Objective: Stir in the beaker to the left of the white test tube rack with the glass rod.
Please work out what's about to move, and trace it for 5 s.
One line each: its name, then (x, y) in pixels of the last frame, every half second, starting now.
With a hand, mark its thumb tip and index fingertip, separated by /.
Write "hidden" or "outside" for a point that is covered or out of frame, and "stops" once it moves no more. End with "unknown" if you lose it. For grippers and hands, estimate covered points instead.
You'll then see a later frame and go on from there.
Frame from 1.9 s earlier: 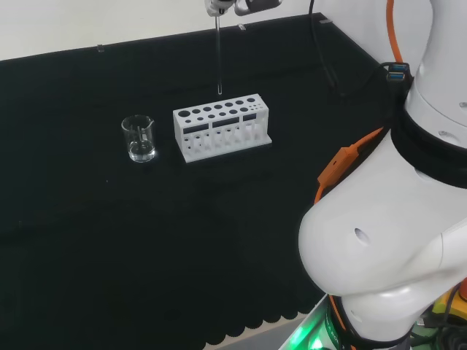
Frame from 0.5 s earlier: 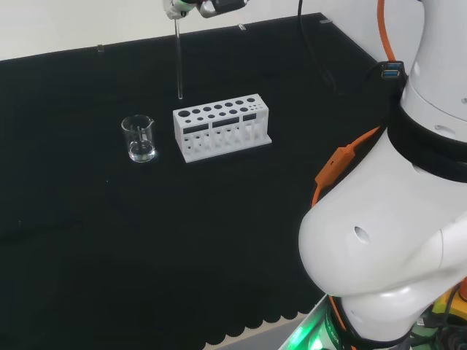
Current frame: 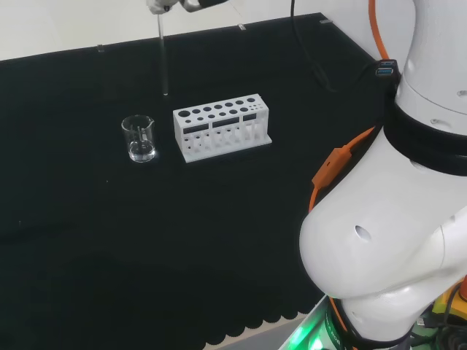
glass stirring rod: (162, 50) (131, 55) (123, 66) (120, 70) (125, 69) (131, 74) (132, 84) (134, 93) (135, 102) (136, 111) (133, 114)
five-fingered robot hand: (163, 9)/(156, 9) (131, 13)/(123, 14) (123, 24)/(115, 26) (120, 30)/(112, 31) (125, 29)/(117, 31) (131, 35)/(123, 36) (133, 45)/(125, 47) (135, 55)/(127, 57) (136, 65)/(128, 67) (138, 74)/(130, 76) (135, 78)/(127, 80)

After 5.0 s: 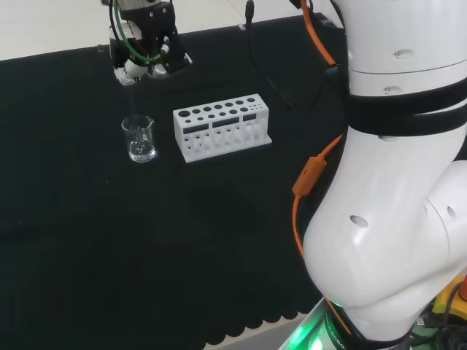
robot's hand: (129, 78) (129, 71) (133, 76) (124, 76) (132, 71) (131, 73) (122, 74) (125, 71) (133, 75) (127, 74) (124, 68)

